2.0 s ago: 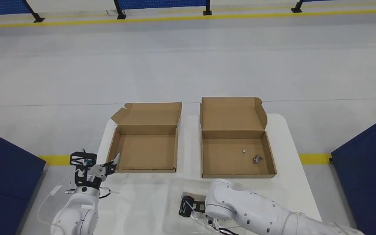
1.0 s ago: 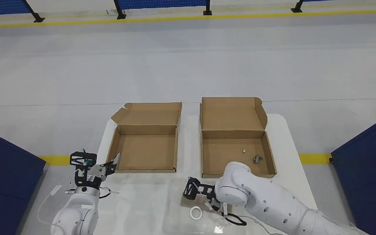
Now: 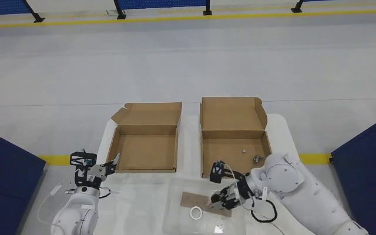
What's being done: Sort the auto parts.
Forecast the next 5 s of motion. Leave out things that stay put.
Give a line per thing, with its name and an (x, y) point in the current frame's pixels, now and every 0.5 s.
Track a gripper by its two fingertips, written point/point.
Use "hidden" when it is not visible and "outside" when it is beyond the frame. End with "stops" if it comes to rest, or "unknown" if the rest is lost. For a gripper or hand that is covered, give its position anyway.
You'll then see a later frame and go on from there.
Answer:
small metal nut: (211, 206) (216, 201) (225, 190) (240, 180) (247, 177) (239, 167) (230, 162) (233, 159) (241, 152) (243, 149) (256, 147)
robot's right gripper: (213, 207)/(213, 206) (219, 200)/(219, 200) (224, 194)/(223, 193) (245, 178)/(244, 178) (250, 180)/(249, 180) (238, 168)/(237, 168) (235, 162)/(234, 163) (236, 160)/(235, 161) (246, 151)/(245, 152) (249, 148)/(247, 150) (263, 147)/(261, 148)

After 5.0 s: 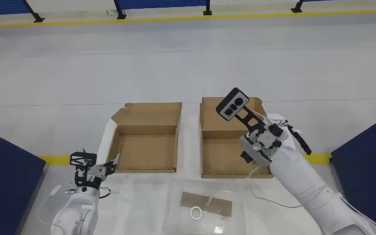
small metal nut: (256, 147) (261, 146) (270, 151) (280, 156) (284, 157) (289, 164) (295, 168) (280, 153) (270, 145) (252, 152) (242, 154)
robot's right gripper: (261, 147)/(260, 148) (267, 145)/(266, 146) (272, 151)/(271, 152) (285, 156)/(283, 157) (287, 155)/(286, 157) (294, 164)/(292, 166) (301, 167)/(299, 169) (281, 153)/(279, 155) (276, 145)/(274, 147) (252, 154)/(251, 156) (254, 154)/(252, 156)

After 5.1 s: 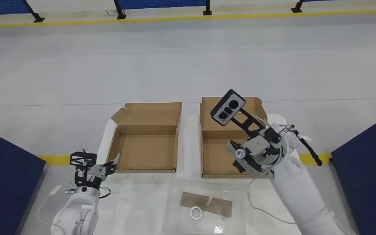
small metal nut: (240, 154) (229, 164) (219, 160) (223, 155) (227, 147) (228, 145) hidden hidden hidden hidden hidden
robot's right gripper: (247, 154)/(245, 155) (233, 165)/(232, 166) (219, 161)/(219, 162) (225, 159)/(225, 159) (226, 149)/(227, 150) (228, 145)/(229, 145) (237, 143)/(237, 143) (234, 150)/(235, 150) (235, 149)/(235, 149) (232, 148)/(233, 148) (231, 147)/(232, 148)

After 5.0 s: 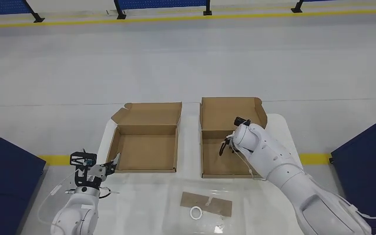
robot's left gripper: (85, 149)/(123, 153) (85, 149)/(123, 153) (85, 149)/(123, 153) (85, 149)/(123, 153) (85, 149)/(123, 153) (85, 149)/(123, 153) (85, 149)/(123, 153) (112, 154)/(144, 170) (116, 150)/(148, 167) (154, 162)/(177, 194) (172, 175)/(188, 216)
robot's right gripper: (231, 147)/(232, 148) (225, 143)/(235, 148) (221, 138)/(239, 146) (219, 138)/(244, 151) (234, 144)/(246, 157) (256, 160)/(255, 170) (257, 165)/(256, 173) stops

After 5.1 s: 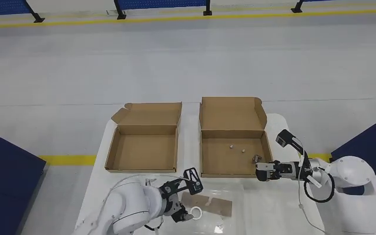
robot's left gripper: (179, 180)/(193, 221) (184, 186)/(197, 229) (195, 194)/outside (195, 195)/outside (197, 194)/(205, 233) (197, 196)/(206, 233) (194, 194)/(206, 230) (195, 194)/(205, 231) (193, 195)/(202, 233) (193, 194)/(202, 231) (195, 203)/(199, 220)

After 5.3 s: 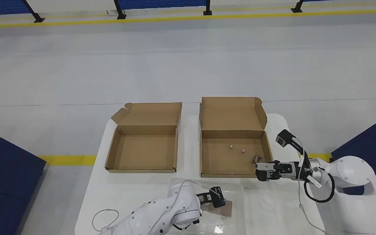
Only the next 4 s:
white plastic ring: hidden hidden hidden hidden hidden (201, 211) (202, 209) (205, 193) (208, 186)
robot's left gripper: (196, 206)/(198, 217) (195, 203)/(199, 217) (195, 202)/(199, 219) (196, 204)/(199, 217) (197, 208)/(198, 214) (200, 206)/(200, 207) (201, 202)/(202, 203) (204, 185)/(205, 186) (210, 180)/(211, 181)

